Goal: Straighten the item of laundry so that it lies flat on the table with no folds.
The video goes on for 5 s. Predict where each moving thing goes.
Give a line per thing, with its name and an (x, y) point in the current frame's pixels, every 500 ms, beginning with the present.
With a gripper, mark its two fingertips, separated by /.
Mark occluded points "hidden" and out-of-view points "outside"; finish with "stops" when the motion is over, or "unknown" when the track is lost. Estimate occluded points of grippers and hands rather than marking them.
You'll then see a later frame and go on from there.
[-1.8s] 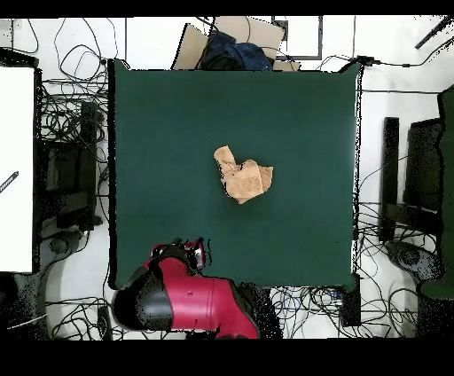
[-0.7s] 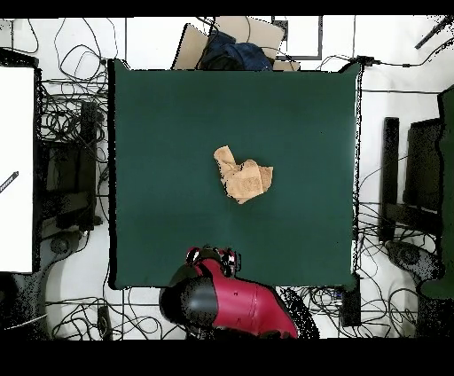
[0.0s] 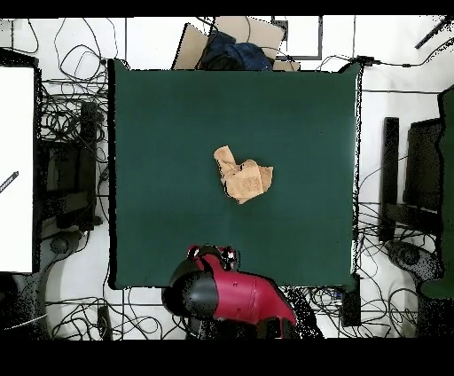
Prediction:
gripper: (212, 246)/(226, 246) (209, 232)/(224, 232) (213, 218)/(228, 218) (221, 199)/(237, 199) (225, 195)/(240, 194) (229, 205)/(243, 205) (235, 214)/(249, 214) (239, 218)/(253, 218) (244, 218)/(258, 219) (247, 225)/(260, 225) (248, 235)/(262, 235)

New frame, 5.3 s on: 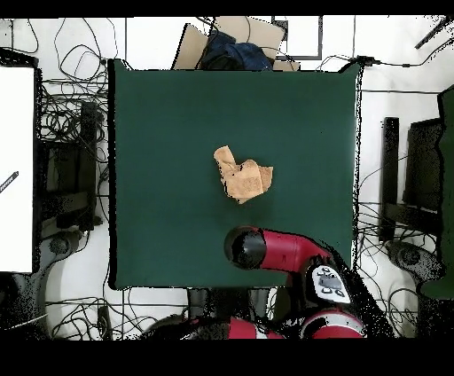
gripper: (247, 238)/(261, 238) (246, 238)/(260, 238) (250, 233)/(263, 232) (257, 219)/(271, 219) (258, 211)/(271, 211) (248, 213)/(261, 211) (242, 218)/(256, 216) (246, 209)/(260, 208) (239, 204)/(253, 203) (233, 200)/(247, 199) (233, 199)/(247, 198)

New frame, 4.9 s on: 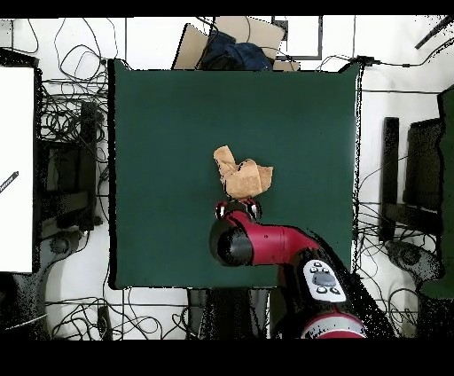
gripper: (233, 199)/(246, 198) (235, 199)/(249, 198) (238, 198)/(252, 197) (237, 196)/(251, 195) (235, 198)/(249, 197) (235, 199)/(249, 198) (236, 199)/(249, 198) (242, 198)/(243, 198) stops

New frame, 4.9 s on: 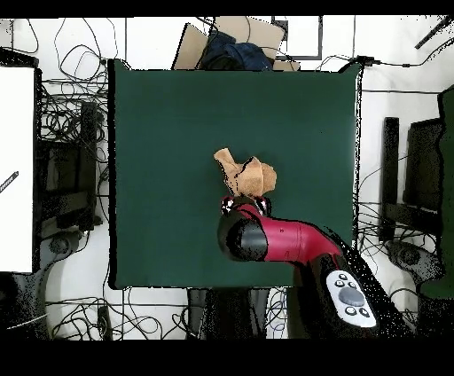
tan towel: (246, 177) (245, 181) (240, 189) (237, 193) (233, 196) (218, 199) (211, 208) (208, 211) (213, 212) (226, 213) (236, 206)
gripper: (245, 196)/(245, 196) (242, 203)/(242, 203) (233, 209)/(233, 209) (229, 216)/(229, 216) (224, 216)/(224, 216) (214, 221)/(214, 221) (212, 233)/(212, 233) (216, 234)/(216, 234) (228, 235)/(228, 235) (244, 236)/(244, 236) (248, 236)/(260, 239)

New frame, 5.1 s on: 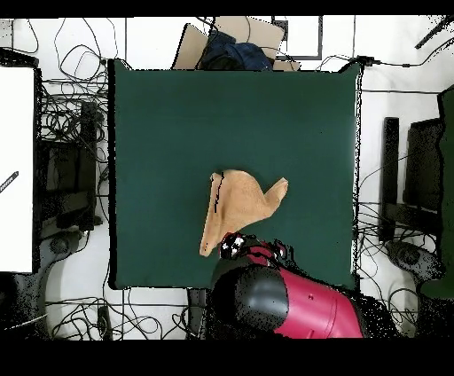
gripper: (246, 235)/(264, 239) (246, 232)/(263, 237) (242, 229)/(259, 234) (222, 229)/(239, 231) (203, 226)/(220, 226) (195, 223)/(210, 223) (197, 224)/(212, 223) (205, 229)/(219, 229) (202, 226)/(216, 225) (201, 225)/(215, 224) (205, 231)/(219, 231)

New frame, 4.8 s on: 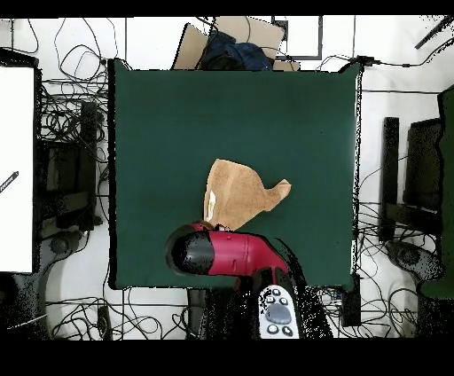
gripper: (203, 230)/(218, 229) (205, 231)/(219, 230) (204, 232)/(217, 231) (202, 232)/(216, 231) (201, 236)/(214, 235) (201, 238)/(214, 237) (200, 240)/(213, 239) (202, 242)/(215, 241) (203, 242)/(216, 241) (204, 243)/(217, 242) (199, 246)/(212, 244)

